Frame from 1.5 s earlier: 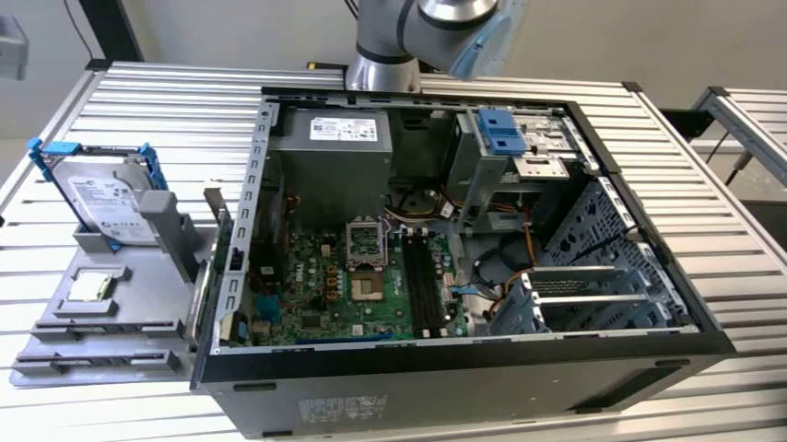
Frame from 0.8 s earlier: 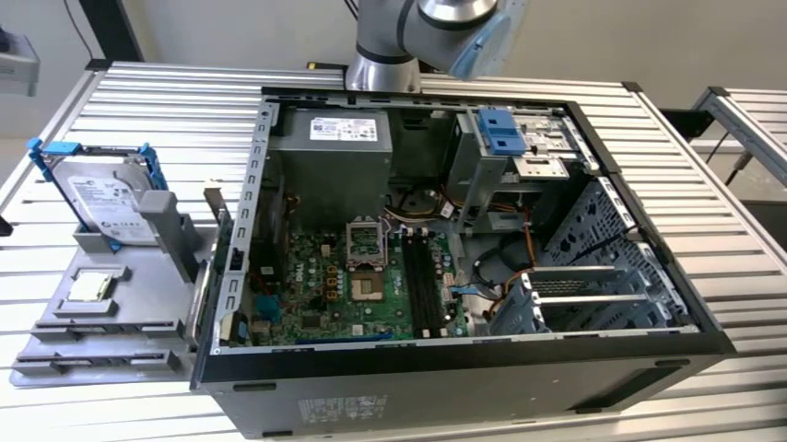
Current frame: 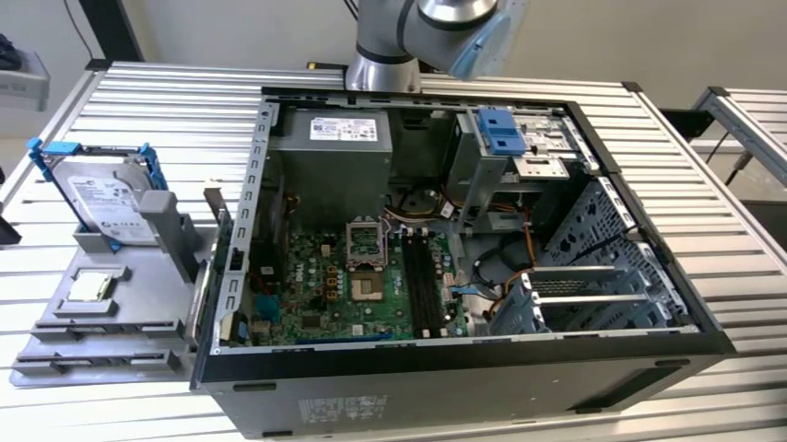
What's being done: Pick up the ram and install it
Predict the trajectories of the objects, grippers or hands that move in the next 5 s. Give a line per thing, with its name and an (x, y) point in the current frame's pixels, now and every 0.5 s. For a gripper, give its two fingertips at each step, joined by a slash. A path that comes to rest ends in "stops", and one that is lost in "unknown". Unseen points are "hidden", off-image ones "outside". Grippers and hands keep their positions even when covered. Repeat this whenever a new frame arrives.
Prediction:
black robot gripper: (21, 241)/(0, 285) (25, 245)/(4, 290) (30, 250)/(8, 294) (34, 255)/(12, 299) (38, 259)/(16, 303) (42, 263)/(20, 307) (46, 266)/(24, 310) (49, 270)/(27, 314) (51, 277)/(30, 321) (53, 287)/(33, 331) (54, 294)/(33, 339)

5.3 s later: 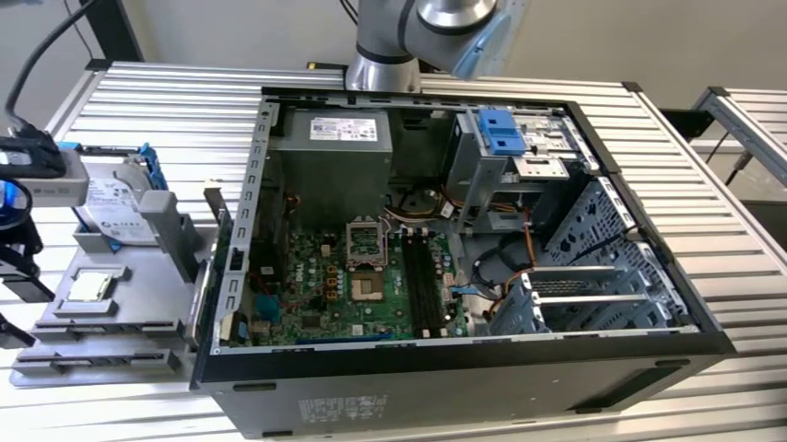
black robot gripper: (54, 298)/(33, 344) (55, 306)/(35, 352) (57, 311)/(38, 356) (59, 314)/(41, 359) (62, 317)/(44, 362) (66, 321)/(49, 365) (70, 324)/(53, 368) (75, 328)/(57, 371) (79, 332)/(62, 374) (83, 335)/(66, 377) (86, 339)/(70, 379)

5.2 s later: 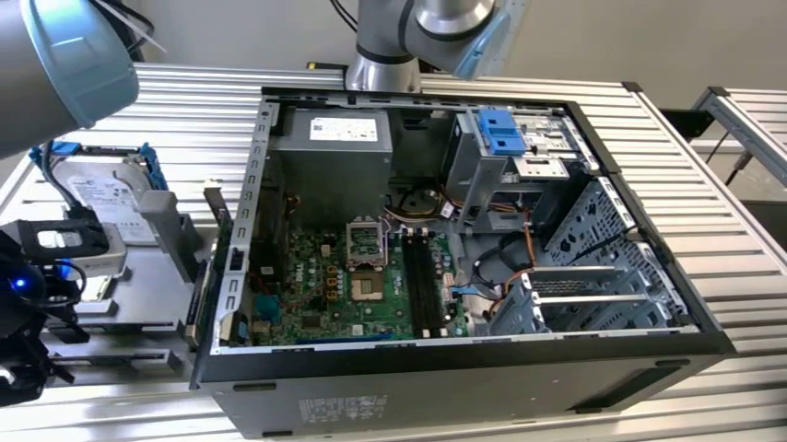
black robot gripper: (87, 340)/(71, 381) (89, 340)/(74, 381) (91, 341)/(76, 382) (93, 340)/(78, 380) (93, 340)/(80, 377) (91, 343)/(82, 371) (91, 346)/(84, 367) (91, 348)/(85, 364) (91, 349)/(86, 362) stops

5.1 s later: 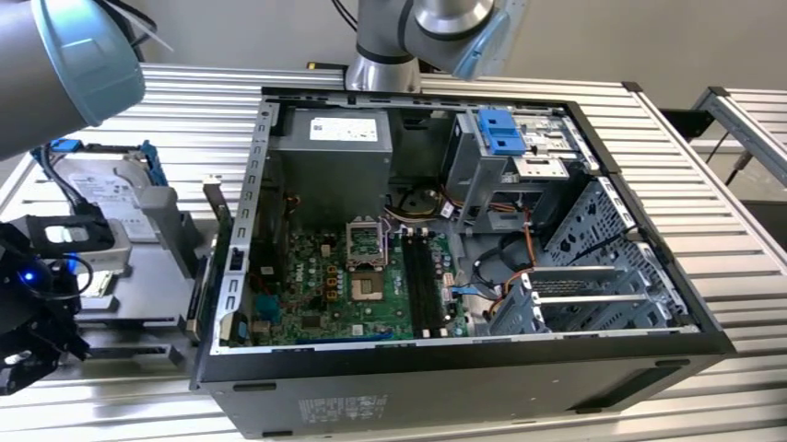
RAM stick: (91, 354) (84, 348) (77, 342) (70, 335) (60, 323) (50, 311) (40, 300) (30, 290) (17, 277) (5, 261) (0, 246)
black robot gripper: (89, 349)/(86, 356) (82, 344)/(80, 352) (75, 338)/(72, 346) (66, 331)/(63, 339) (50, 318)/(46, 327) (35, 306)/(31, 315) (22, 295)/(18, 303) (10, 283)/(6, 292) outside outside outside

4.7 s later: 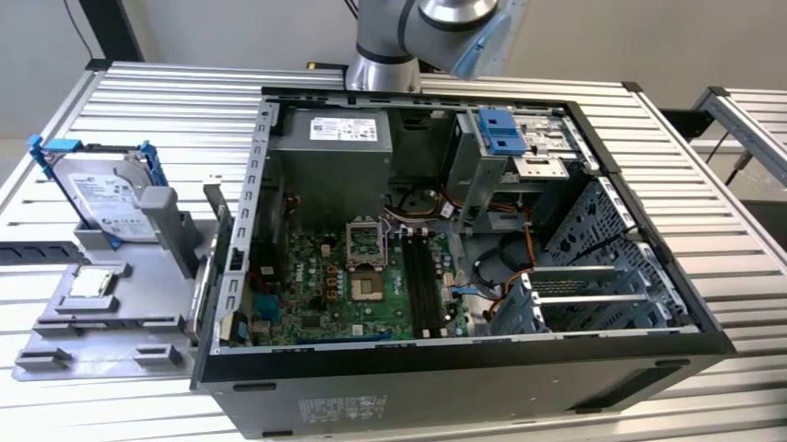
RAM stick: (0, 254) (0, 241) (0, 233) (6, 232) (21, 231) (49, 230) (79, 230) (108, 230) (135, 229) (162, 228) (184, 227)
black robot gripper: outside outside outside outside outside outside (53, 224)/(49, 234) (85, 224)/(81, 233) (113, 223)/(110, 233) (141, 222)/(138, 232) (166, 222)/(162, 232)

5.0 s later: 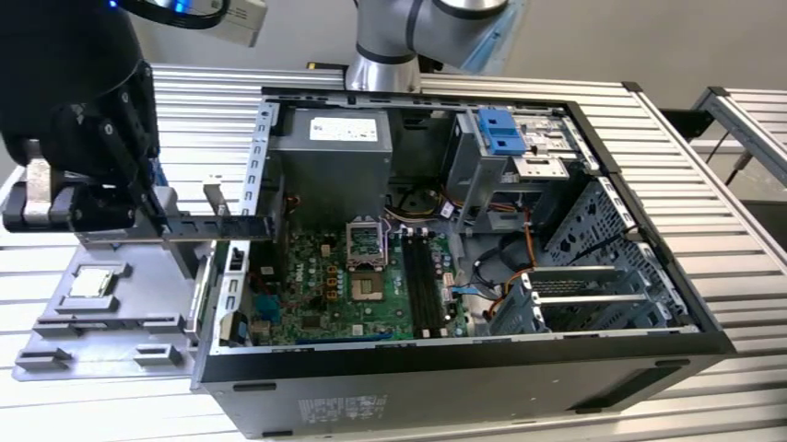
RAM stick: (184, 227) (209, 226) (236, 226) (267, 225) (291, 225) (321, 223) (348, 223) (375, 223) (402, 222) (429, 221) (456, 221)
black robot gripper: (166, 222)/(162, 232) (191, 221)/(187, 231) (219, 221)/(214, 230) (248, 221)/(243, 230) (273, 220)/(269, 230) (304, 220)/(300, 230) (336, 219)/(334, 229) (367, 219)/(366, 228) (396, 217)/(397, 227) (424, 217)/(426, 227) (452, 216)/(454, 226)

